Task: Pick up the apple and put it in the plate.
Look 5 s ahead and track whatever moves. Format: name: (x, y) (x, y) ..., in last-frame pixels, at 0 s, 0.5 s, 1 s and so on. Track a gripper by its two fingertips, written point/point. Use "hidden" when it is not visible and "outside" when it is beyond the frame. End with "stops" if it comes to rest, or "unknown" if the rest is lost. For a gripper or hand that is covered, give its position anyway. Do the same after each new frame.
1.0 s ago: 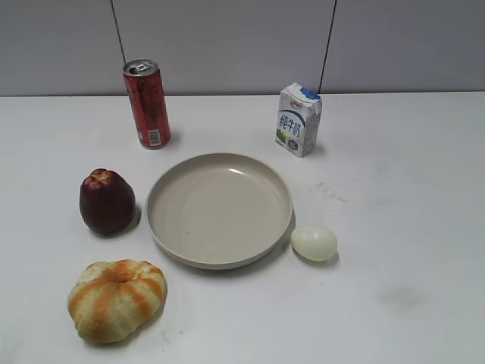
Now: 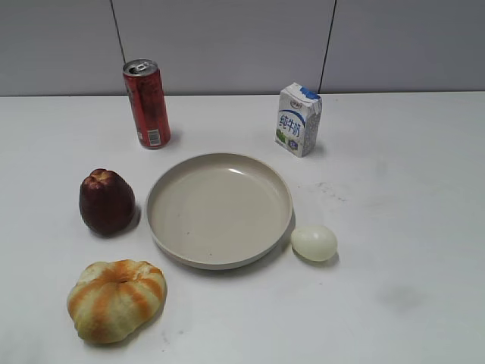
dark red apple: (107, 202) (107, 202) (107, 202) (109, 203) (127, 164) (178, 175) (204, 210) (205, 222) stops
robot's left gripper: outside outside/(6, 122) (71, 166)/(112, 176) (95, 185)/(126, 194) (96, 152)/(127, 159) (176, 146)/(206, 155) (193, 198)/(230, 214) (163, 106)/(206, 126) outside/(48, 125) outside outside

